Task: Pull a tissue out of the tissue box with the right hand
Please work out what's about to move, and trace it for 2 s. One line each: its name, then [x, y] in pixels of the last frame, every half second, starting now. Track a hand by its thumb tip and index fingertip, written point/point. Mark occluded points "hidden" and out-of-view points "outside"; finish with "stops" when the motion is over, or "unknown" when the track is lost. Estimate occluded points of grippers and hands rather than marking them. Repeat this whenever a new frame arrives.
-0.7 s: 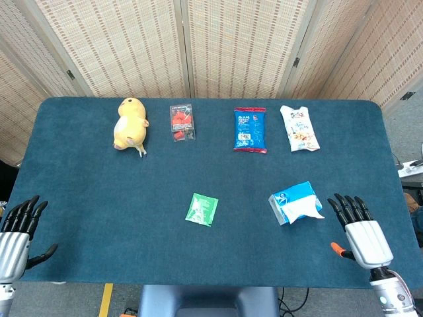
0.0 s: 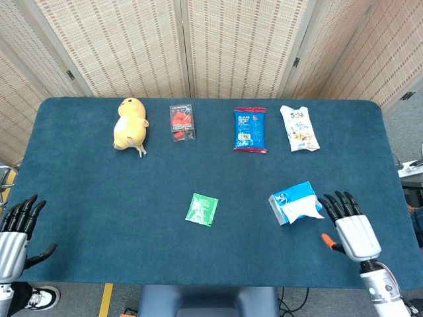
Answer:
white tissue: [301, 208] [301, 208] [300, 210] [299, 225] [295, 242]
right robot hand: [323, 234]/[319, 198] [309, 220]/[305, 203] [312, 214]/[311, 207] [319, 226]/[317, 217] [325, 244]/[321, 236]

